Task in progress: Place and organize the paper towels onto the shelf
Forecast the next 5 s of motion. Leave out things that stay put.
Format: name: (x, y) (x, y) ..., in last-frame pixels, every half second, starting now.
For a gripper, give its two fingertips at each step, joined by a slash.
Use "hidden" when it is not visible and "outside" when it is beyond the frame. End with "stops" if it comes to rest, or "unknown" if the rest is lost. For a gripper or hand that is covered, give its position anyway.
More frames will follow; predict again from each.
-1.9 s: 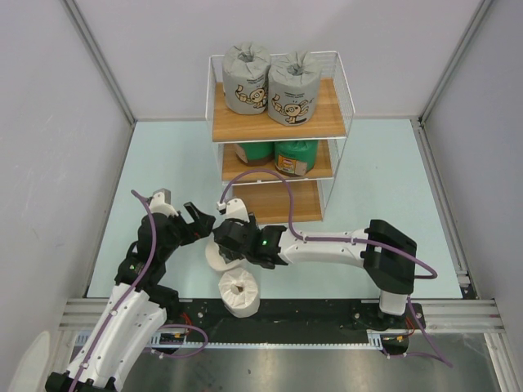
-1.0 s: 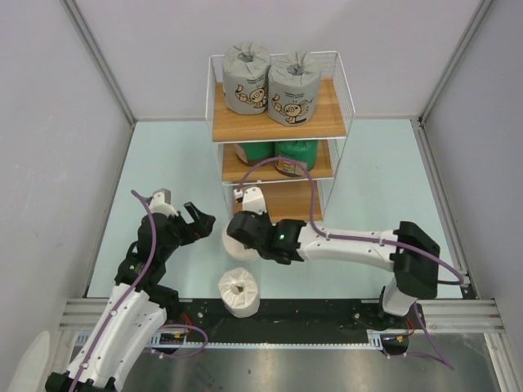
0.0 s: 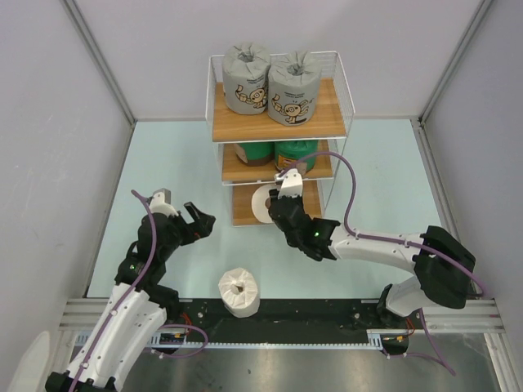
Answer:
robot's right gripper: (276, 199)/(288, 197) (275, 200)/(286, 198) (272, 199)/(282, 197) (271, 201)/(282, 199) (262, 201)/(279, 197) (259, 202)/(279, 197) (250, 222)/(273, 211) (238, 270)/(257, 253) (236, 286)/(252, 266) (235, 290)/(250, 270) (234, 288)/(248, 269)

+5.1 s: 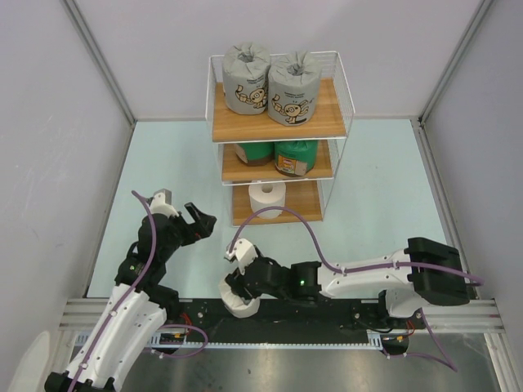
white wrapped paper roll: (239, 295) (240, 295) (273, 245) (296, 212) (302, 199) (300, 196) (298, 196) (299, 198) (303, 199) stops
robot's right gripper: (234, 287)/(248, 269) (236, 284)/(246, 273) (274, 238)/(284, 233) (303, 203)/(313, 202) (307, 189)/(318, 189) (305, 186)/(315, 186) (302, 185)/(312, 185) (297, 186)/(314, 186) (291, 185)/(315, 181) (314, 215)/(316, 215) (315, 216)/(315, 216)

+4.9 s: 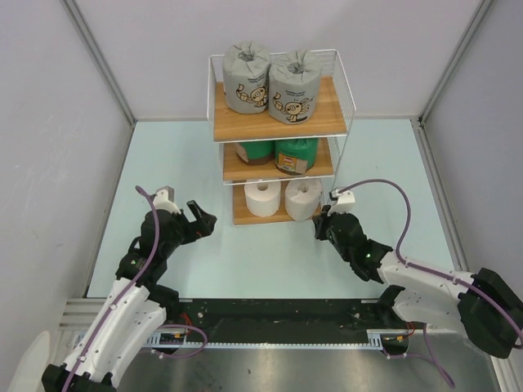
robot's right gripper: (315, 217)/(315, 217) (313, 211)/(313, 211) (310, 210)/(310, 210) (302, 209)/(302, 209) (322, 202)/(322, 202) (364, 193)/(364, 193) (337, 164)/(337, 164) (332, 176)/(332, 176) (323, 192)/(323, 192) (324, 194)/(324, 194) (319, 196)/(319, 196)

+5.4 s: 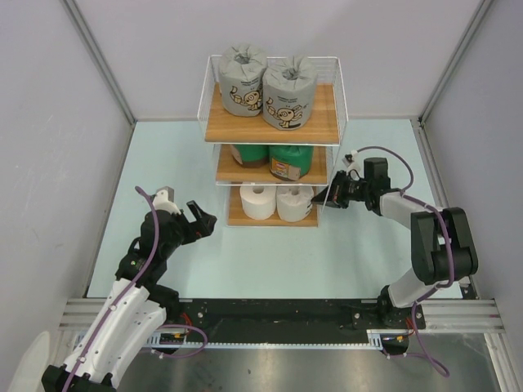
robot's left gripper: (191, 225)/(214, 217) (191, 225)/(214, 217) (191, 225)/(214, 217) (191, 225)/(215, 218) (187, 223)/(206, 216) (184, 192)/(184, 192) (178, 146)/(178, 146) (185, 134)/(185, 134) (200, 130)/(200, 130) (205, 128)/(205, 128) (206, 123)/(206, 123)
robot's right gripper: (312, 200)/(312, 200) (310, 200)/(310, 200) (308, 196)/(308, 196) (308, 195)/(308, 195) (329, 183)/(329, 183) (361, 152)/(361, 152) (352, 123)/(352, 123) (333, 134)/(333, 134) (325, 147)/(325, 147) (317, 149)/(317, 149) (313, 149)/(313, 149)

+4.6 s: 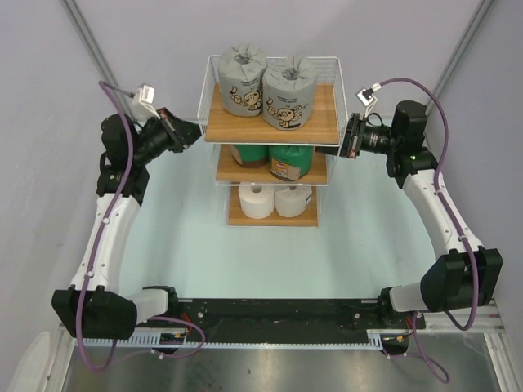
robot's left gripper: (205, 126)/(205, 126) (206, 123)/(206, 123) (207, 123)/(207, 123) (213, 119)/(213, 119) (228, 117)/(228, 117) (230, 117)/(230, 117) (230, 121)/(230, 121) stops
robot's right gripper: (316, 149)/(316, 149) (312, 148)/(312, 148) (309, 145)/(309, 145) (309, 144)/(309, 144) (310, 144)/(310, 144) (310, 141)/(310, 141) (318, 133)/(318, 133) (319, 137)/(319, 137) (313, 151)/(313, 151) (310, 147)/(310, 147) (308, 138)/(308, 138)

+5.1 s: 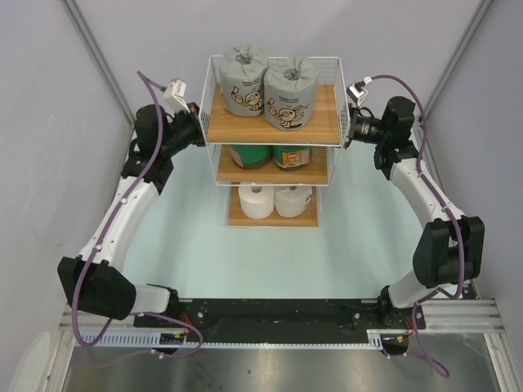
grey wrapped paper roll: (244, 81) (249, 83) (250, 84) (250, 84) (250, 84) (250, 84) (250, 84) (250, 84) (250, 85) (251, 88) (252, 91)
grey wrapped paper roll: (291, 93) (298, 93) stops
robot's left gripper: (231, 124)/(231, 124) (237, 130)/(237, 130) (230, 133)/(230, 133) (211, 136)/(212, 135) (181, 115)/(182, 115) (181, 48)/(181, 48) (201, 11)/(201, 11) (248, 25)/(248, 25) (250, 33)/(250, 33) (250, 39)/(250, 39) (250, 44)/(250, 44)
robot's right gripper: (308, 137)/(308, 137) (319, 130)/(319, 130) (338, 125)/(338, 125) (349, 125)/(349, 125) (385, 94)/(385, 94) (371, 72)/(371, 72) (310, 105)/(310, 105) (295, 121)/(295, 121) (305, 111)/(305, 111) (309, 107)/(309, 107) (310, 105)/(310, 105)

